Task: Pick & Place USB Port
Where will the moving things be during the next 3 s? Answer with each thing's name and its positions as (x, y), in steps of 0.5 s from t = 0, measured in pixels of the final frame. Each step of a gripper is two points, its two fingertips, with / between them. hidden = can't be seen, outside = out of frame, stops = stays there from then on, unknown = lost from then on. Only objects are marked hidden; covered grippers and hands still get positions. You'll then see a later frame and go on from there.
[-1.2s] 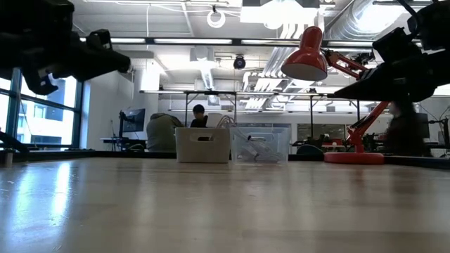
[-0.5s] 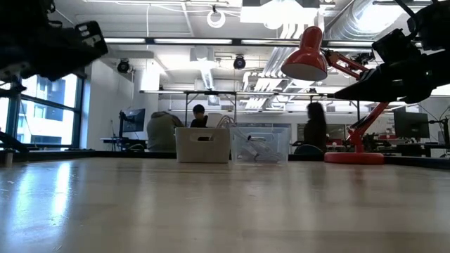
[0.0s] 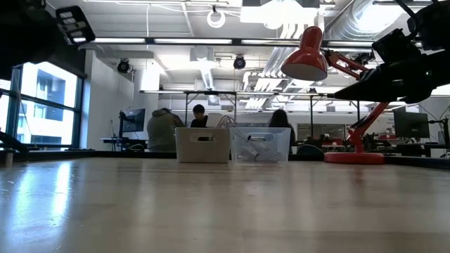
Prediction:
robot's left gripper: (53, 31)/(53, 31) outside (98, 52)/(98, 52) (104, 59)/(104, 59) stops

